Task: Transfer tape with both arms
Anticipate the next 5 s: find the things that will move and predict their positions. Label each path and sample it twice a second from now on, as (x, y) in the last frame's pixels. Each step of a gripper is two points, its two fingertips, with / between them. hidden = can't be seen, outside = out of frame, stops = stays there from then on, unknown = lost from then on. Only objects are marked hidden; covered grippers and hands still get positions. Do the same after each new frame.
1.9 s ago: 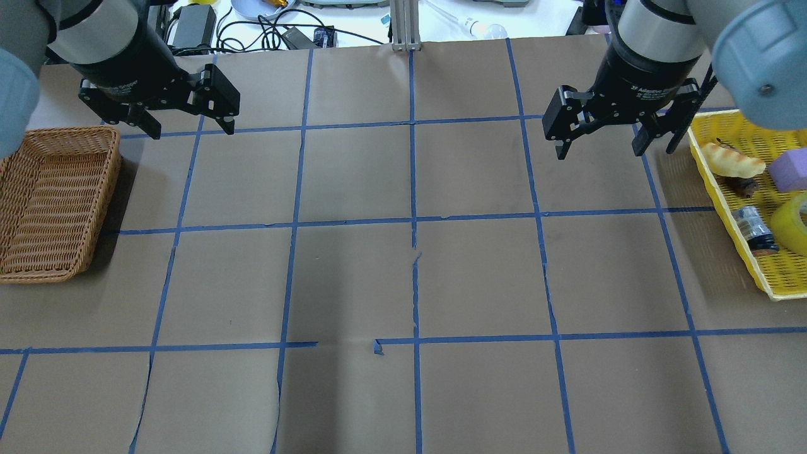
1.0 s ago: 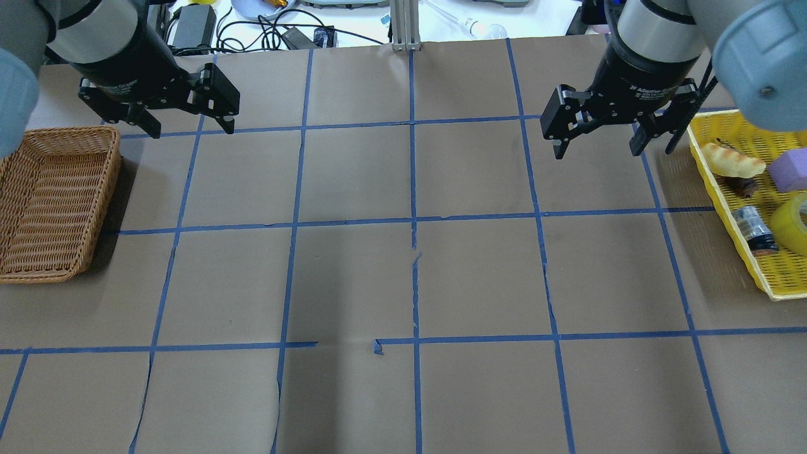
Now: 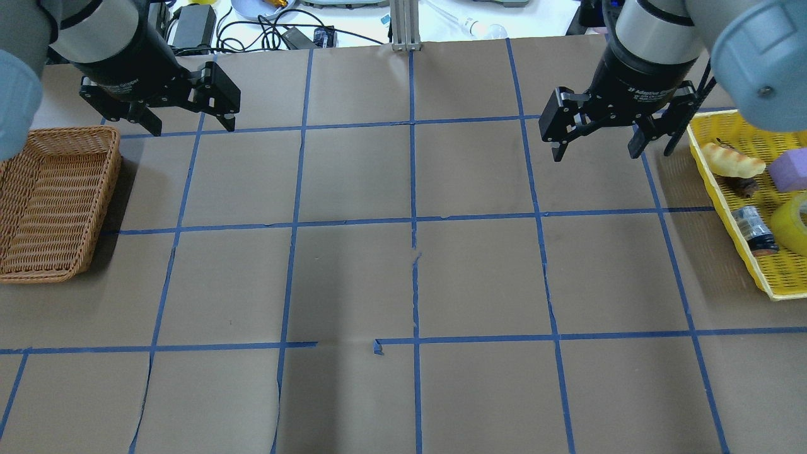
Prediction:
robot's right gripper: (558, 156)/(629, 153) (557, 156)/(628, 153) (556, 156)/(627, 154) (565, 157)/(635, 152) (617, 149)/(684, 134) (746, 165)/(803, 149) outside (806, 234)/outside (793, 250)/outside (796, 247)/outside (806, 244)/outside

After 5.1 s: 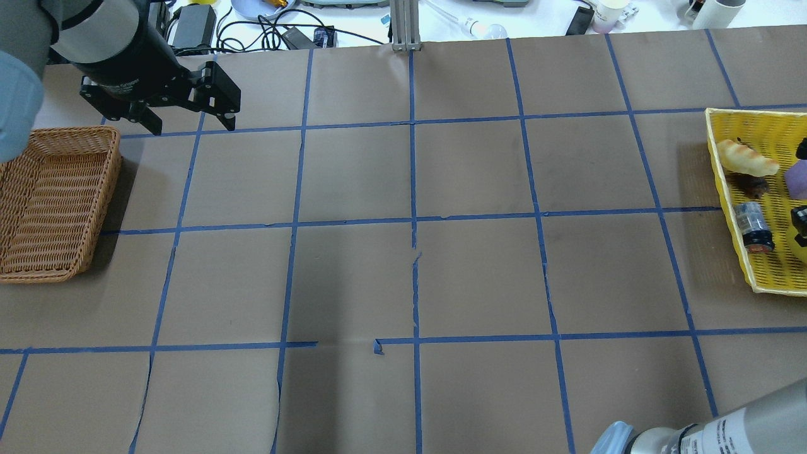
yellow tape roll: hidden hidden (566, 168) (510, 180) (435, 198) (411, 207) (405, 209) stops
robot's left gripper: (163, 130)/(230, 125) (164, 129)/(231, 124) (164, 129)/(231, 124) (164, 130)/(231, 125) (164, 132)/(231, 127) (166, 134)/(232, 129) (177, 140)/(242, 135) (259, 166)/(315, 162) (334, 196)/(381, 190) (363, 207)/(405, 202) (379, 211)/(394, 209)
robot's right gripper: outside (801, 199)/outside (616, 155)/(629, 154) (464, 171)/(475, 173) (401, 187)/(410, 190) (381, 190)/(400, 197) (404, 151)/(450, 165) (512, 118)/(569, 124) (567, 123)/(634, 125) (552, 124)/(619, 128) (552, 137)/(620, 142)

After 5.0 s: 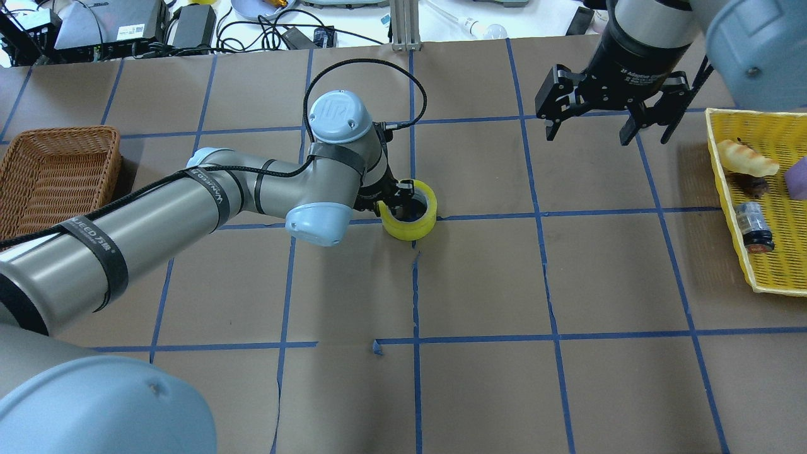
yellow tape roll: (409, 209) (308, 196) (207, 184) (106, 171) (65, 174) (56, 181) (66, 189) stops
robot's left gripper: (379, 211)/(395, 209) (351, 188)/(362, 187) (234, 158)/(245, 158) (81, 164)/(91, 165) (13, 163)/(22, 166) (33, 172)/(41, 175) (40, 171)/(50, 175) (76, 122)/(100, 128) (187, 99)/(219, 100) (202, 144)/(240, 143) (181, 157)/(240, 151)
robot's right gripper: (552, 136)/(620, 140) (555, 147)/(624, 151) (556, 148)/(625, 151) (557, 150)/(626, 153) (561, 152)/(630, 155) stops

